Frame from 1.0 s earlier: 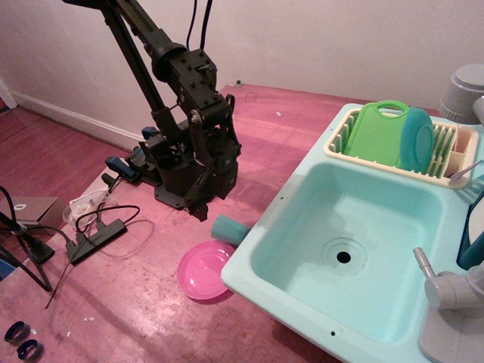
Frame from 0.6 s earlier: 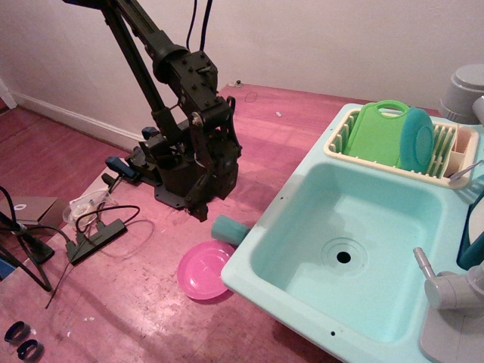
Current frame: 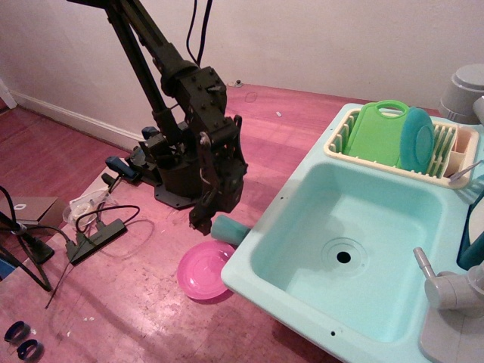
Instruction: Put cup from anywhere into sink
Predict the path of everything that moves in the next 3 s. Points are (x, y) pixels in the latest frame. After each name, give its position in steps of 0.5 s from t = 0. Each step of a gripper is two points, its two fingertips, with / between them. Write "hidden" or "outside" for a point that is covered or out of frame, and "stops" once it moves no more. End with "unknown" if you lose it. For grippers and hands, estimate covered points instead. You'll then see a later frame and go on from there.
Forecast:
teal plastic cup: (231, 231) (227, 245) (226, 247) (224, 230) (205, 158) (257, 193) (296, 236)
pink plastic plate: (207, 270) (194, 292) stops
black robot gripper: (206, 234)/(227, 212) (203, 252)/(222, 232) (203, 254)/(220, 237) (201, 239)/(217, 222) (181, 169)/(197, 150) (228, 201)/(247, 182) (265, 240)/(285, 222)

